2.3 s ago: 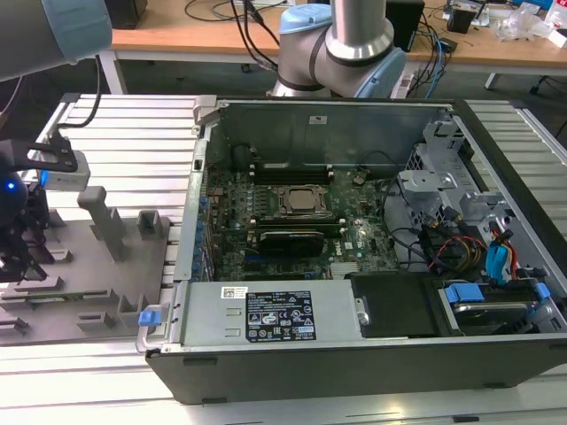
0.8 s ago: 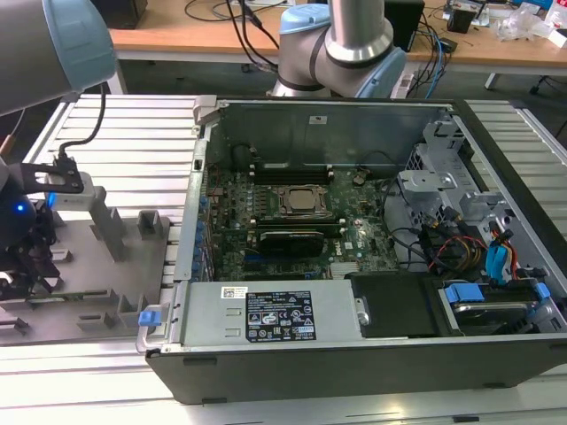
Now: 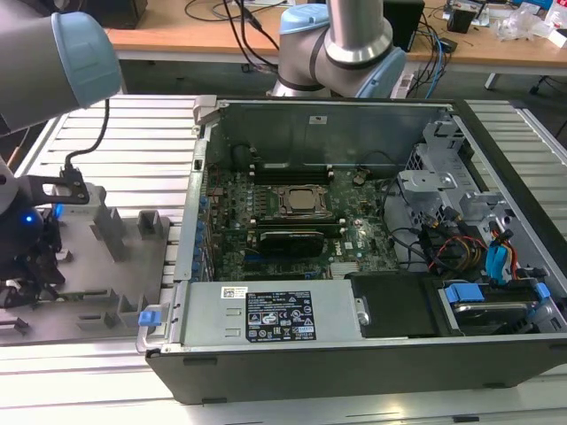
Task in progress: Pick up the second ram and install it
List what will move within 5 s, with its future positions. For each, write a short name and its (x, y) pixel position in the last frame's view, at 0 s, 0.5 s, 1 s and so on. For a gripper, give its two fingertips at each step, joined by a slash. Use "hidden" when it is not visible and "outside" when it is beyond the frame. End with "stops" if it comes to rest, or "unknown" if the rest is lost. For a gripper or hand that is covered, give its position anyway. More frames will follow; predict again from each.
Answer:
gripper: (57, 285)/(51, 299) (59, 288)/(54, 303) (61, 291)/(56, 305) (62, 291)/(57, 304) (59, 296)/(59, 299) (59, 296)/(59, 299) (59, 296)/(58, 299) (59, 296)/(58, 299) (57, 295)/(57, 297) (56, 293)/(55, 295) (54, 291)/(53, 293)

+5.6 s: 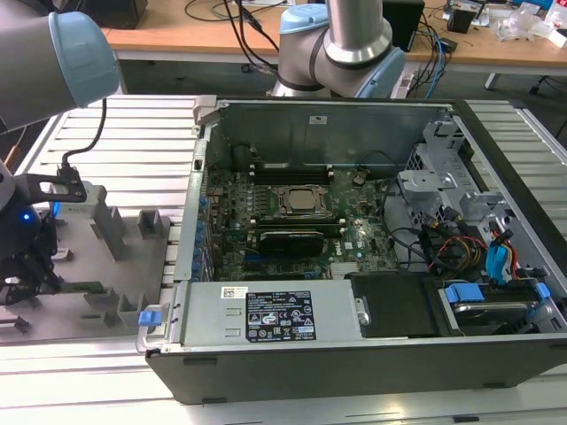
green RAM stick: (52, 290) (49, 287) (47, 284) (44, 280) (41, 276) (39, 272) (36, 269) (33, 264) (29, 259) (24, 253) (20, 247)
gripper: (52, 288)/(51, 291) (50, 286)/(49, 288) (48, 283)/(47, 286) (44, 280)/(43, 282) (41, 276)/(40, 278) (38, 273)/(37, 276) (34, 268)/(33, 271) (30, 264)/(29, 266) (25, 258)/(24, 261) (21, 253)/(20, 256) (17, 249)/(15, 251)

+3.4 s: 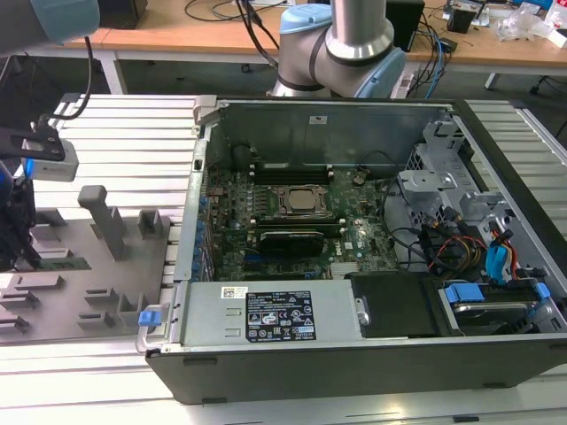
green RAM stick: (34, 266) (29, 260) (25, 254) (21, 249) (17, 243) (13, 237) (9, 232) (5, 228) (2, 220) (0, 213) (0, 206)
gripper: (31, 265)/(30, 267) (26, 259)/(25, 262) (22, 255)/(21, 257) (18, 250)/(16, 252) (12, 243)/(11, 246) (7, 237)/(5, 240) (2, 232)/(1, 235) outside outside outside outside

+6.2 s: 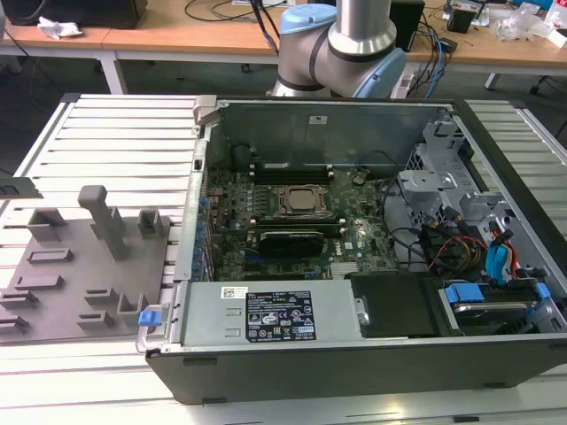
green RAM stick: (0, 189) (0, 183) (0, 177) (0, 171) (0, 162) (0, 148) (0, 130) (0, 116) (0, 105) (0, 97) (3, 97)
gripper: outside outside outside outside outside outside outside outside outside outside (1, 96)/outside

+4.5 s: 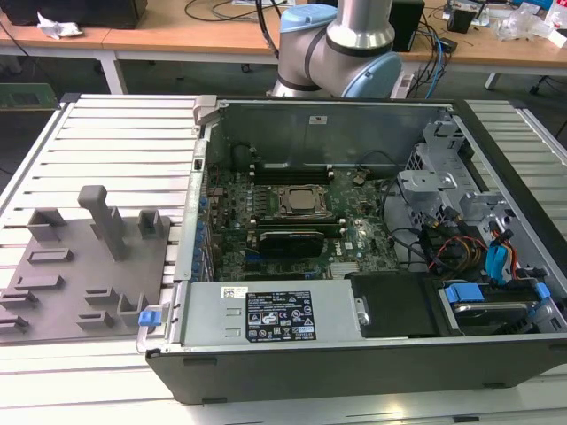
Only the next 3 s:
green RAM stick: (0, 97) (3, 97) (14, 97) (34, 97) (56, 97) (79, 98) (95, 98)
gripper: outside (1, 96)/outside (21, 96)/(20, 98) (42, 96)/(41, 98) (65, 96)/(64, 98) (86, 96)/(85, 98) (103, 96)/(102, 98)

